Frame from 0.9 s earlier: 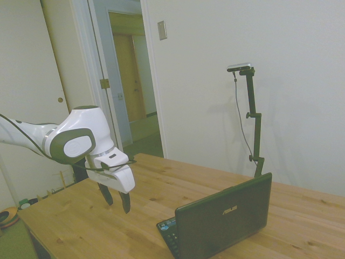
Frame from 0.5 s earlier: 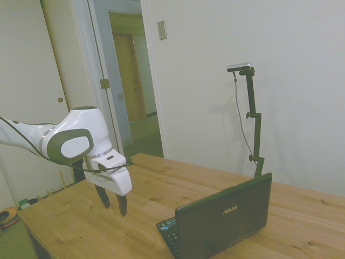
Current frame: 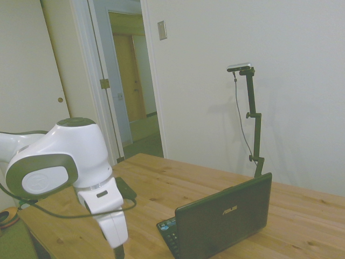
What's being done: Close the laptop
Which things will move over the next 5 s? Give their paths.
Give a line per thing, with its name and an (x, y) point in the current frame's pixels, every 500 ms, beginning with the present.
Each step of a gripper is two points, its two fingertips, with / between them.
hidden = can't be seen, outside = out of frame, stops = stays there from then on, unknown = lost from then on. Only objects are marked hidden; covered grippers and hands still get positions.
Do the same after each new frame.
black ASUS laptop: (218, 218) (218, 218) (218, 218) (218, 218) (218, 218) (218, 218) (218, 218) (217, 218) (214, 215) (210, 214) (208, 220)
gripper: (118, 256)/(107, 237) outside outside outside/(237, 249) outside/(278, 236) (307, 236)/(275, 217) (273, 217)/(257, 207) (248, 200)/(246, 200) (242, 193)/(242, 193) (230, 182)/(230, 182) (225, 198)/(225, 198)

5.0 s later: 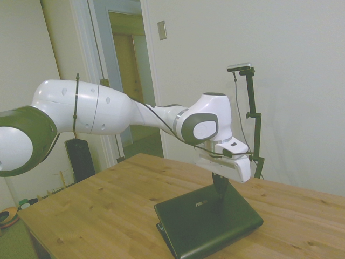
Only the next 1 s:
gripper: (224, 200)/(224, 200) (211, 193)/(211, 193) (204, 202)/(204, 202)

